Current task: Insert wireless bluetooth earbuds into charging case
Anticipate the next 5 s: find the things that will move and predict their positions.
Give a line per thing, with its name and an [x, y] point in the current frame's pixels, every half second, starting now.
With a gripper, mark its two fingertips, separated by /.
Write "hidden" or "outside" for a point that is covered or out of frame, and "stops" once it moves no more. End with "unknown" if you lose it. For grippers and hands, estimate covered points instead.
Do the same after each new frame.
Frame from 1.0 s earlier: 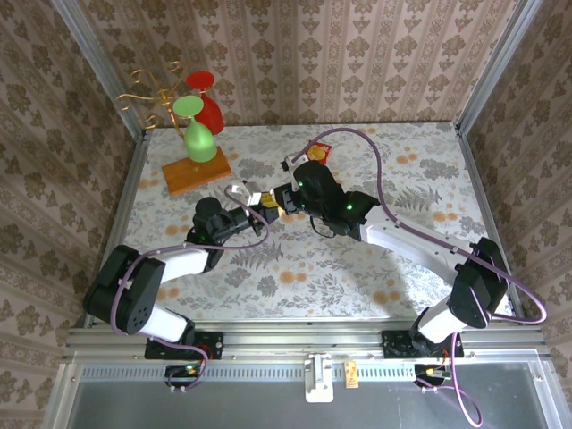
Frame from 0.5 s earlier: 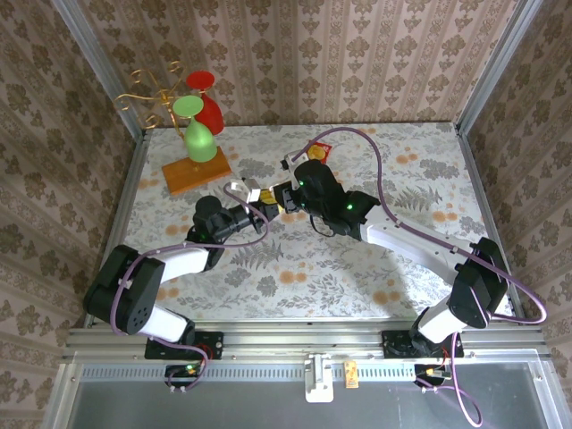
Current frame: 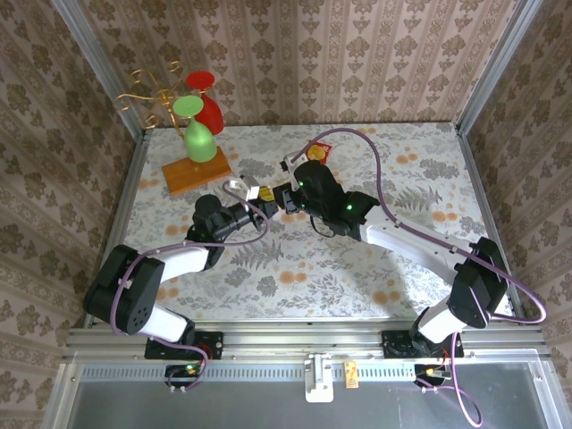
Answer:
right gripper: [277, 196]/[275, 191] [278, 195]/[276, 189] [285, 191]/[284, 185] [284, 191]/[284, 186] [282, 194]/[281, 189] [279, 198]/[278, 193] [279, 191]/[279, 186] [280, 184]/[279, 179] [277, 173]/[277, 168] [279, 190]/[279, 185] [288, 200]/[288, 195]

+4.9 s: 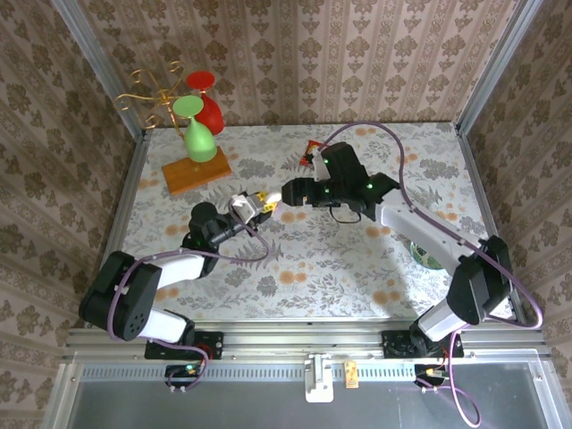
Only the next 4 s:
white earbud charging case: [273, 198] [268, 207] [273, 233] [273, 240] stops
left gripper: [266, 193]/[276, 205] [263, 205]/[271, 213] [269, 229]/[273, 240] [272, 235]/[274, 247] [266, 214]/[266, 234] [237, 211]/[236, 229] [215, 206]/[213, 224] [209, 204]/[207, 222] [209, 204]/[207, 222]
right gripper: [284, 196]/[284, 190] [305, 219]/[303, 214] [305, 239]/[303, 233] [307, 240]/[305, 235] [325, 226]/[323, 208] [361, 221]/[362, 203] [381, 216]/[384, 199] stops

